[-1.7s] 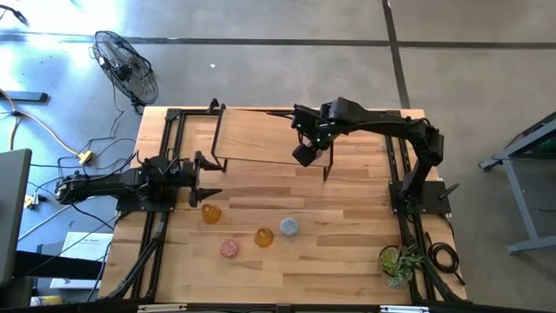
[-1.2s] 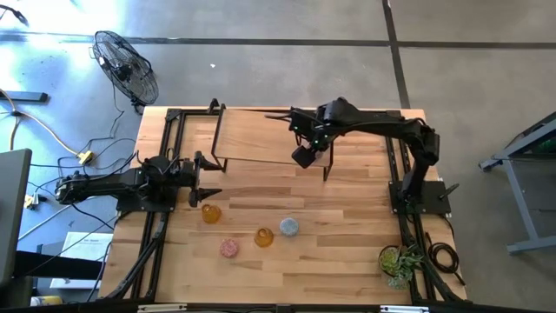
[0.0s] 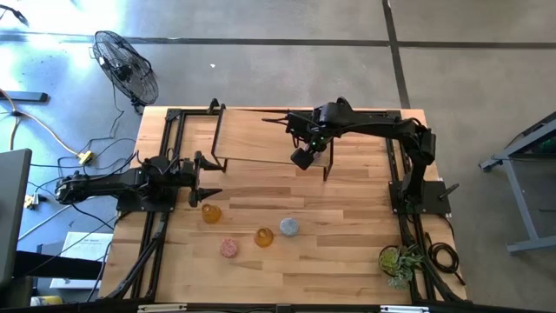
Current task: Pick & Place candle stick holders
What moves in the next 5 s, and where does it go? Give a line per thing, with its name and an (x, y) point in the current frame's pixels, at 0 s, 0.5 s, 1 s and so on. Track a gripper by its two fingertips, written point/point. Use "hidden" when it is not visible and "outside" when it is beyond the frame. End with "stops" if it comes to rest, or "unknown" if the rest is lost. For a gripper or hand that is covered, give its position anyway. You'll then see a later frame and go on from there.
robot's right gripper: (307, 158)/(318, 145) (305, 157)/(317, 144) (303, 158)/(315, 146) (303, 160)/(314, 147) (303, 161)/(314, 149) (302, 162)/(313, 150) (302, 161)/(315, 146) (301, 158)/(315, 141) (292, 158)/(302, 136) (289, 224)/(293, 194) (294, 242)/(300, 214)

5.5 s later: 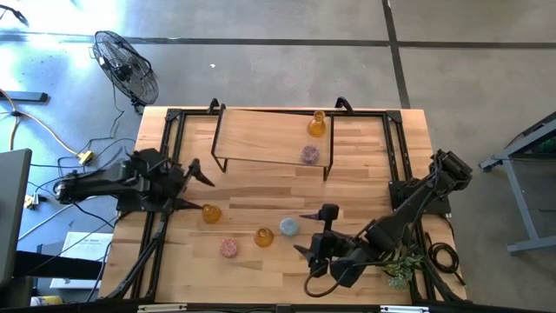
amber glass candle holder: (211, 213) (211, 213) (211, 213) (212, 214) (213, 214) (213, 214) (214, 215) (215, 215) (217, 214) (220, 211) (224, 189)
robot's left gripper: (214, 186)/(203, 207) (213, 196)/(208, 214) (211, 199)/(208, 220) (208, 198)/(206, 219) (214, 200)/(211, 222) (210, 197)/(210, 219) (209, 196)/(209, 217) (211, 201)/(210, 213) (214, 203)/(213, 211) (218, 205)/(217, 214) (219, 180)/(218, 191)

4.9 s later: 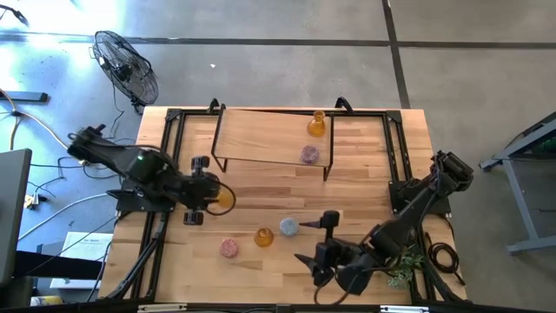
amber glass candle holder: (223, 199) (227, 151) (232, 120) stops
robot's left gripper: (220, 187)/(219, 198) (219, 140)/(220, 151) (230, 108)/(231, 117) (234, 110)/(236, 117) (235, 113)/(236, 120) (233, 115)/(235, 123) (225, 108)/(227, 118) (216, 120)/(218, 128) (223, 130)/(224, 141) (231, 151)/(221, 169) (219, 175)/(214, 200)
robot's right gripper: (295, 253)/(299, 224) (294, 258)/(299, 228) (293, 263)/(299, 232) (291, 265)/(297, 234) (291, 269)/(296, 238) (291, 269)/(296, 238) (292, 268)/(296, 238) (292, 270)/(296, 239) stops

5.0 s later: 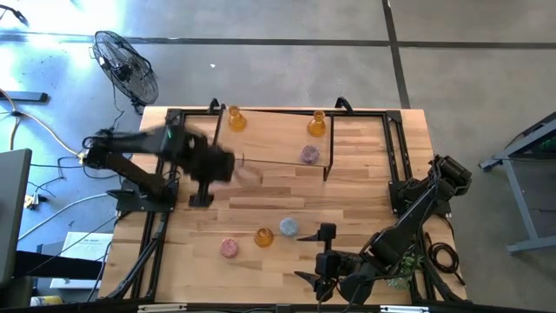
robot's left gripper: (219, 175)/(214, 200) (221, 217)/(210, 240) (225, 224)/(214, 246) (230, 226)/(220, 249) (231, 229)/(220, 251) (235, 241)/(222, 262) (237, 244)/(224, 264) stops

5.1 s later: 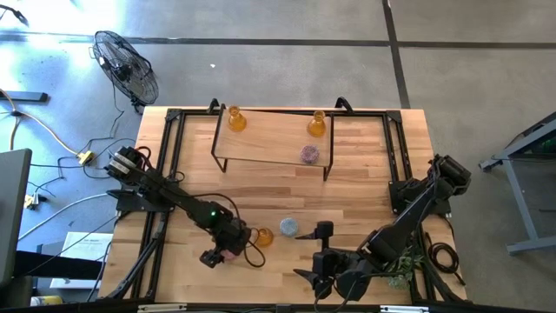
amber glass candle holder: (236, 119) (236, 119) (236, 119) (236, 119) hidden hidden hidden hidden (258, 123) stops
pink glass candle holder: (228, 251) (226, 248) (224, 245) (231, 223) (239, 179) (241, 143) (238, 141) (236, 142) stops
robot's left gripper: (235, 248)/(224, 262) (230, 249)/(218, 262) (230, 238)/(218, 252) (232, 217)/(221, 231) (247, 177)/(236, 194) (242, 130)/(240, 147) (241, 138)/(239, 153) (237, 137)/(236, 151) (237, 140)/(236, 155) (234, 136)/(234, 152) (233, 132)/(233, 149)

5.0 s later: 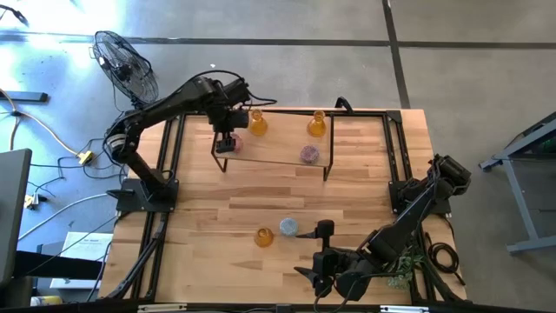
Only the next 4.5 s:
robot's left gripper: (233, 132)/(233, 149) (231, 138)/(228, 158) (237, 191)/(227, 213) (255, 208)/(249, 230) (258, 215)/(254, 236) (261, 223)/(256, 244) (266, 225)/(260, 246) stops

